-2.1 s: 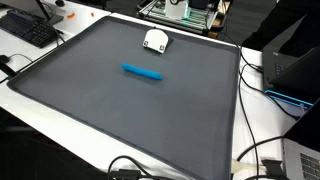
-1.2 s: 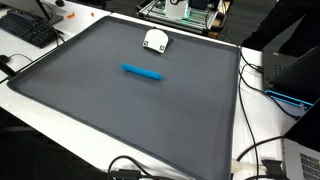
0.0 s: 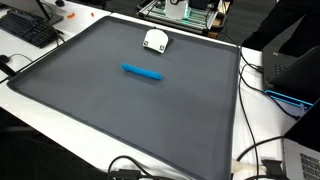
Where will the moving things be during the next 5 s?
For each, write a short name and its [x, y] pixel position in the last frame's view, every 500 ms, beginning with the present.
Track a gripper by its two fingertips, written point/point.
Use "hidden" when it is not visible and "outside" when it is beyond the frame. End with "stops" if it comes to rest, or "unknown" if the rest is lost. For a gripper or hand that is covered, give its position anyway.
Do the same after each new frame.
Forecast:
white plastic dough cutter: [155, 40] [155, 40] [155, 40] [155, 40] [155, 40] [155, 40] [155, 40] [155, 41] [154, 39] [154, 33] [154, 27]
gripper: outside outside outside/[162, 5] [166, 15]/[166, 23] [165, 27]/[163, 36] [162, 32]/[159, 41] [159, 34]/[155, 43] [157, 39]/[154, 45] [155, 44]/[155, 45] [155, 44]/[155, 44] [155, 37]/[155, 38]

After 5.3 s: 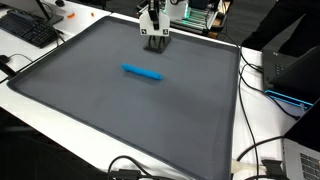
white plastic dough cutter: [154, 24] [156, 28] [158, 33] [159, 37] [159, 40] [159, 43] [158, 50] [156, 59] [153, 65] [151, 70] [149, 73]
gripper: [156, 29]/[156, 29] [160, 21]/[160, 21] [162, 29]/[163, 29] [161, 38]/[162, 38] [161, 41]/[162, 41] [161, 41]/[162, 41] [160, 49]/[161, 50] [158, 59]/[158, 60] [153, 67]/[154, 67] [152, 70]/[153, 70] [152, 71]/[153, 71]

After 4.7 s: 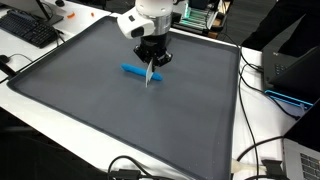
white plastic dough cutter: [150, 73] [149, 74] [149, 75] [149, 74] [153, 72] [159, 70] [162, 68] [156, 66] [149, 64] [145, 66] [144, 69]
gripper: [152, 70]/[153, 71] [152, 71]/[153, 71] [152, 72]/[153, 72] [152, 72]/[153, 72] [157, 69]/[157, 69] [162, 66]/[162, 67] [165, 65]/[166, 65] [158, 60]/[159, 60] [151, 59]/[151, 60] [147, 63]/[148, 64] [146, 67]/[146, 67]

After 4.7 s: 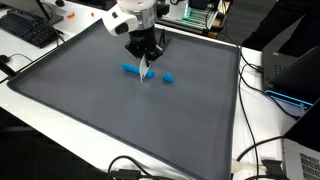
white plastic dough cutter: [144, 68] [144, 70] [144, 71] [144, 72] [145, 72] [146, 72] [143, 67] [137, 64] [136, 65] [136, 67] [137, 68]
gripper: [146, 66]/[147, 66] [146, 67]/[147, 67] [146, 68]/[147, 69] [147, 69]/[147, 70] [150, 70]/[151, 70] [150, 70]/[151, 70] [147, 66]/[148, 66] [138, 62]/[139, 62] [139, 63]/[140, 63] [140, 65]/[141, 65] [141, 66]/[142, 66]

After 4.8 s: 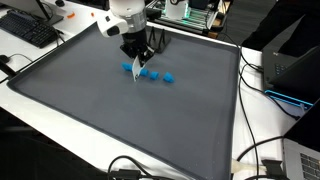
white plastic dough cutter: [137, 68] [138, 69] [139, 69] [140, 69] [137, 66] [131, 61] [127, 58] [125, 56] [125, 54] [125, 55] [127, 59]
gripper: [141, 66]/[141, 66] [142, 66]/[142, 67] [143, 67]/[144, 67] [143, 67]/[144, 67] [140, 64]/[141, 64] [133, 58]/[134, 59] [130, 57]/[131, 57] [128, 55]/[129, 55] [128, 52]/[128, 52] [128, 54]/[129, 54] [130, 58]/[131, 58]

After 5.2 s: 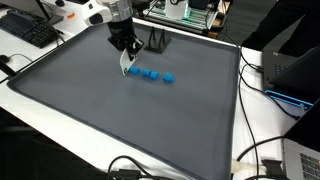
white plastic dough cutter: [127, 61] [127, 64] [128, 66] [130, 66] [131, 65] [129, 61] [127, 57] [131, 50] [139, 41] [147, 32] [150, 33]
gripper: [130, 60]/[131, 60] [130, 62]/[131, 62] [131, 63]/[132, 63] [133, 64]/[133, 64] [137, 65]/[137, 66] [137, 65]/[138, 66] [131, 60]/[132, 60] [131, 46]/[132, 47] [141, 36]/[141, 37] [149, 34]/[149, 34] [154, 35]/[154, 35]

